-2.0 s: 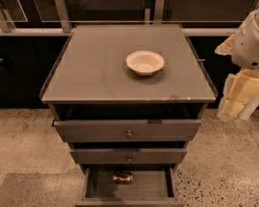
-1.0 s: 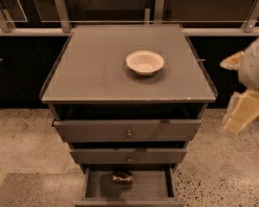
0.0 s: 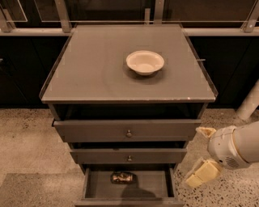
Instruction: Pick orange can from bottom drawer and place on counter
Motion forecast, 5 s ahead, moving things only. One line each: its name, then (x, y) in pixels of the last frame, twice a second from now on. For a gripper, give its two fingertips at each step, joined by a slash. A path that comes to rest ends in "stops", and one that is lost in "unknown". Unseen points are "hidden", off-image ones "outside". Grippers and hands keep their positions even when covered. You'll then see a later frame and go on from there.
robot gripper: (197, 129)/(185, 185) (193, 144)/(178, 193) (189, 159)/(171, 202) (180, 165)/(163, 203) (179, 169)/(161, 203) (168, 174)/(153, 204) (163, 178)/(149, 205) (159, 176)/(143, 204) (156, 174)/(138, 203) (152, 175)/(133, 204) (148, 176)/(128, 204)

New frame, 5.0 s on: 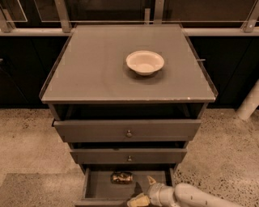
robot gripper: (148, 176)/(128, 204) (144, 176)/(123, 203) (138, 175)/(119, 203) (133, 174)/(114, 202) (132, 173)/(114, 200) (131, 172)/(113, 199) (134, 169)/(116, 195) (132, 170)/(114, 195) (129, 170)/(110, 193) (127, 169)/(107, 189) (126, 169)/(107, 184)

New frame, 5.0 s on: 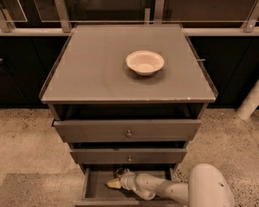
dented orange can: (121, 173) (118, 173) (115, 173) (118, 173) (124, 174) (135, 178) (144, 181) (141, 183) (145, 180) (153, 172) (157, 169)
robot gripper: (126, 169)/(107, 184) (122, 170)/(110, 181) (121, 170)/(110, 180) (124, 170)/(113, 180) (130, 172)/(122, 181) (144, 176)/(135, 186) (154, 178)/(145, 188) (151, 181)/(143, 191) (155, 178)/(147, 187) (162, 171)/(153, 181) (167, 168)/(157, 180)

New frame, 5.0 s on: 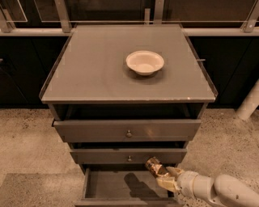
dented orange can: (157, 169) (160, 165) (164, 160) (169, 154) (179, 145) (191, 133) (204, 121) (202, 96) (200, 71) (185, 66) (176, 69)
robot gripper: (167, 168)/(157, 180) (169, 163)/(158, 177) (173, 157)/(161, 173) (179, 151)/(167, 168) (190, 141)/(177, 160) (204, 129)/(190, 151) (218, 116)/(203, 142) (215, 90)/(202, 115) (212, 63)/(201, 89) (195, 59)/(187, 82) (185, 61)/(178, 83)

